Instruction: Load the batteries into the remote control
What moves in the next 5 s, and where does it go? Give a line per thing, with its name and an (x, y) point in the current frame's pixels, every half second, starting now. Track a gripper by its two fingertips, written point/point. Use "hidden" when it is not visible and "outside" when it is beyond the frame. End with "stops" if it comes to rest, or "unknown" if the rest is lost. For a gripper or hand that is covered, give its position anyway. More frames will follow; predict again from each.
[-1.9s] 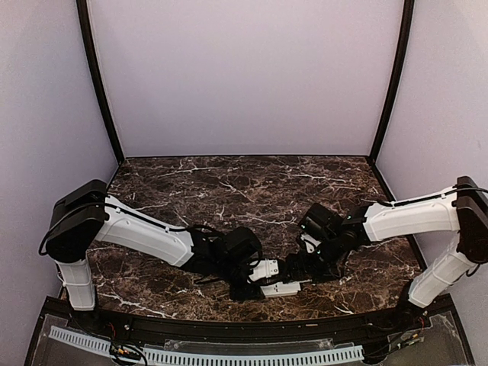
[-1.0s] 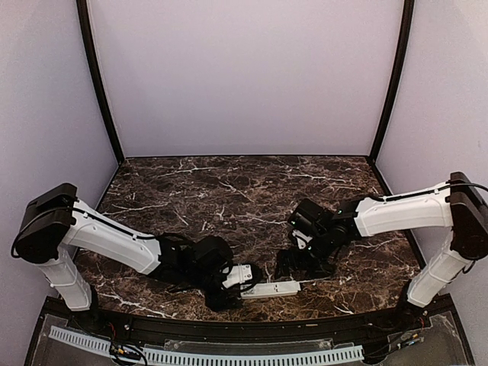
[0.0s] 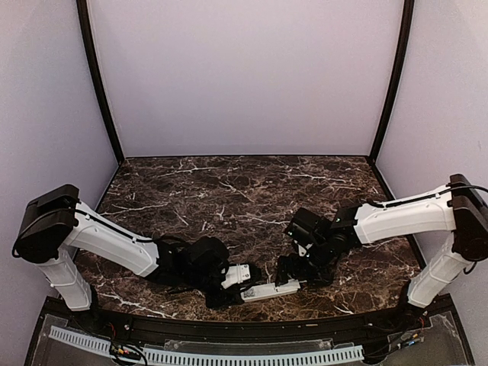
robot's right gripper: (276, 284)/(307, 287) (266, 286)/(297, 286) (263, 290)/(295, 288) (262, 290)/(295, 288) (263, 290)/(295, 286) (262, 291)/(294, 287) (264, 289)/(296, 286) (269, 286)/(300, 281) (288, 261)/(308, 259) (310, 276)/(310, 276) (289, 272)/(289, 272)

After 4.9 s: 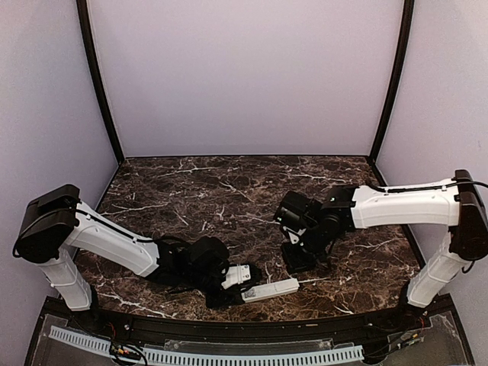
white remote control: (270, 290) (270, 290) (270, 290) (270, 290) (271, 290) (271, 290) (271, 290) (271, 290) (271, 290) (270, 289) (265, 270)
robot's left gripper: (242, 292)/(243, 303) (242, 293)/(243, 303) (242, 293)/(243, 303) (242, 292)/(243, 303) (243, 292)/(244, 302) (243, 293)/(244, 303) (243, 293)/(244, 303) (243, 293)/(244, 303) (232, 279)/(237, 302) (185, 220)/(205, 241) (176, 217)/(198, 235)
robot's right gripper: (290, 271)/(290, 271) (285, 283)/(285, 283) (284, 273)/(284, 273) (314, 277)/(314, 277) (310, 283)/(310, 283) (300, 285)/(300, 285) (302, 284)/(302, 284) (301, 286)/(301, 286) (282, 256)/(310, 241) (256, 299)/(254, 267) (254, 304)/(250, 283)

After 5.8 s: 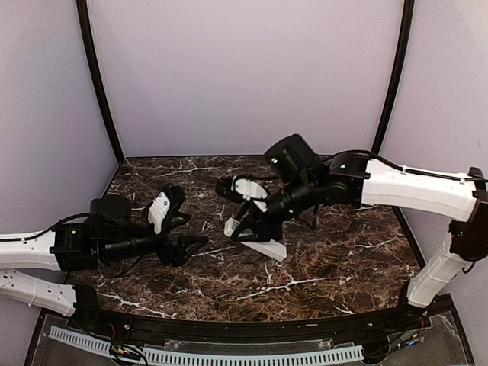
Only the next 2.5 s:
white remote control: (255, 240) (235, 189) (235, 187) (239, 199) (236, 229) (234, 255)
robot's left gripper: (192, 218)/(208, 240) (238, 193)/(247, 227) (246, 188)/(250, 200) (239, 210)/(250, 212) (235, 252)/(246, 251) (227, 257)/(248, 255)
robot's right gripper: (231, 239)/(232, 228) (219, 166)/(220, 157) (221, 162)/(223, 152) (256, 164)/(289, 161) (281, 207)/(313, 204) (279, 213)/(311, 209)

